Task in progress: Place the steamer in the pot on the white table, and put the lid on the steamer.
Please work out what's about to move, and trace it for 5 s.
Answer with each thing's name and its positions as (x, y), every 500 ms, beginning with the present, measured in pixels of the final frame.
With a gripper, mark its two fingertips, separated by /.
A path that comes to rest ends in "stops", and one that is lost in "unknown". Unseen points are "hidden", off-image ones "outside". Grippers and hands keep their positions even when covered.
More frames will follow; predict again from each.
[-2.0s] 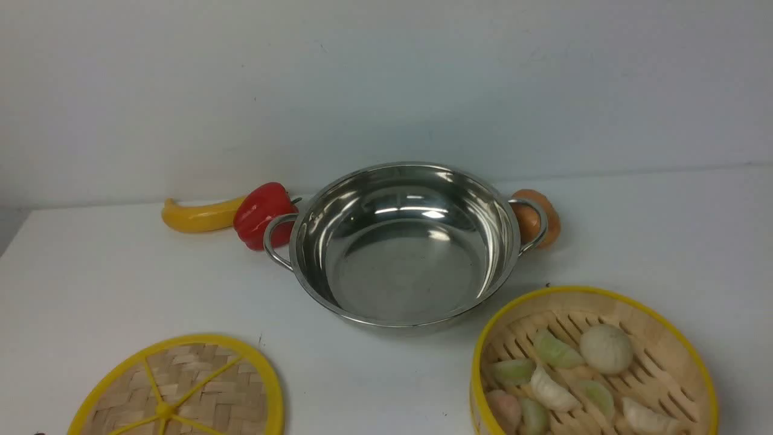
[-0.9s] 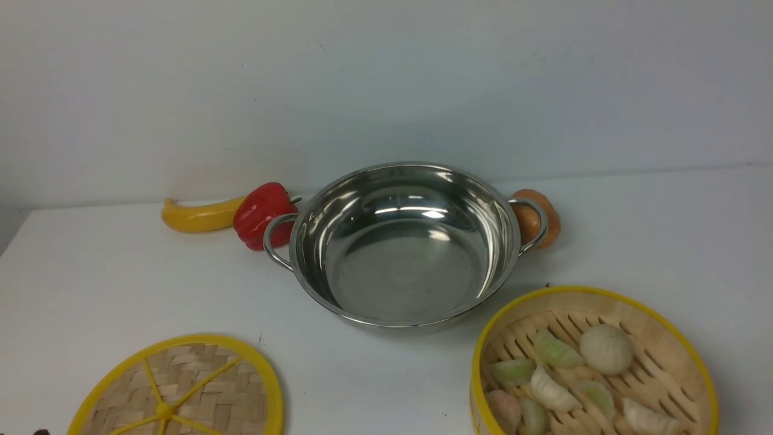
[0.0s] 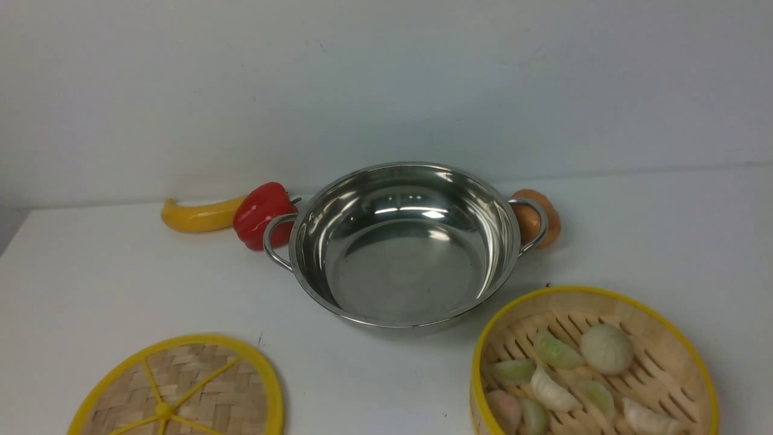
bamboo steamer with dumplings: (594, 390) (594, 390) (594, 390) (594, 390) (594, 390) (604, 367) (621, 329) (559, 254) (427, 203) (405, 227) (402, 242)
robot's left gripper: outside (20, 356)/(55, 344) (63, 410)/(96, 404) (76, 405)/(107, 399) stops
robot's right gripper: outside outside (736, 347)/(764, 351) (705, 369)/(730, 371) (695, 372)/(723, 374) (700, 387)/(709, 388) (758, 385)/(767, 384) (672, 215)/(681, 215) (488, 142)/(495, 141) (484, 202)/(490, 201) (474, 224)/(481, 223)

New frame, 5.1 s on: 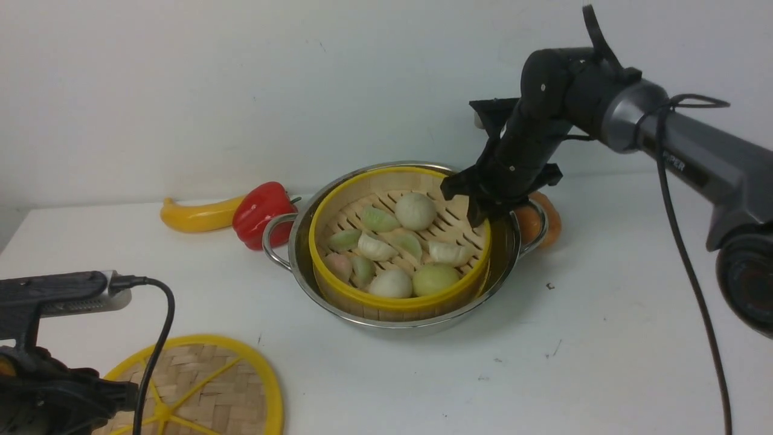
yellow-rimmed woven lid: (172, 421) (172, 421) (172, 421) (172, 421) (170, 421) (165, 421) (174, 282) (323, 190) (399, 190) (394, 208) (394, 217)
robot's left gripper: (77, 403)/(109, 397) (78, 403)/(109, 397) (105, 389)/(134, 382) (160, 375)/(185, 371) (156, 395)/(181, 392) (162, 398)/(176, 397) (121, 250)/(136, 251) (340, 155)/(351, 159) (405, 151)/(416, 157) (402, 164)/(413, 170) (411, 183)/(422, 188)
robot's right gripper: (469, 227)/(480, 225) (451, 204)/(486, 200) (540, 39)/(584, 41) (665, 16)/(725, 10) (676, 33)/(735, 28) stops

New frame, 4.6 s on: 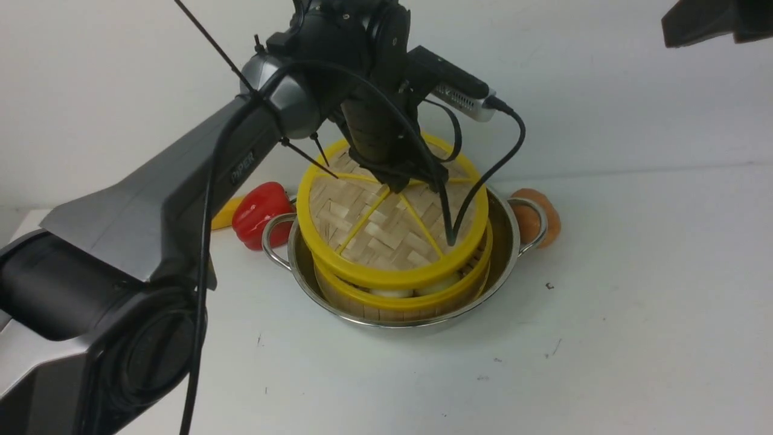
yellow-rimmed woven lid: (393, 211) (395, 219) (397, 226) (400, 233) stops
robot's left gripper: (401, 172)/(411, 178) (412, 186)/(423, 191) (405, 198)/(415, 203) (406, 194)/(416, 199) (408, 192)/(418, 197) (408, 196)/(418, 201) (407, 196)/(418, 201) (389, 166)/(428, 189) (341, 29)/(341, 29) (162, 34)/(162, 34) (88, 344)/(89, 344)
robot's right gripper: (673, 31)/(733, 29) (673, 31)/(733, 29) (673, 31)/(733, 29) (673, 32)/(733, 28) (673, 32)/(733, 28) (673, 32)/(733, 28) (673, 32)/(733, 28) (673, 32)/(733, 28) (716, 16)/outside outside outside

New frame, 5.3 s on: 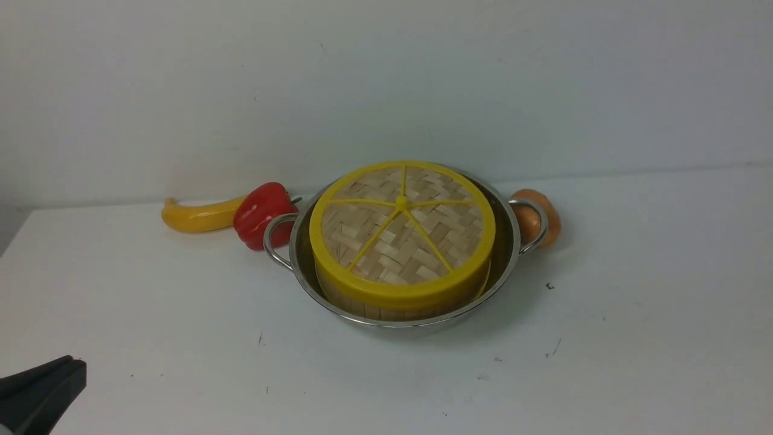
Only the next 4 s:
robot's left gripper: (74, 363)/(77, 364) (72, 361)/(75, 362) outside outside stops

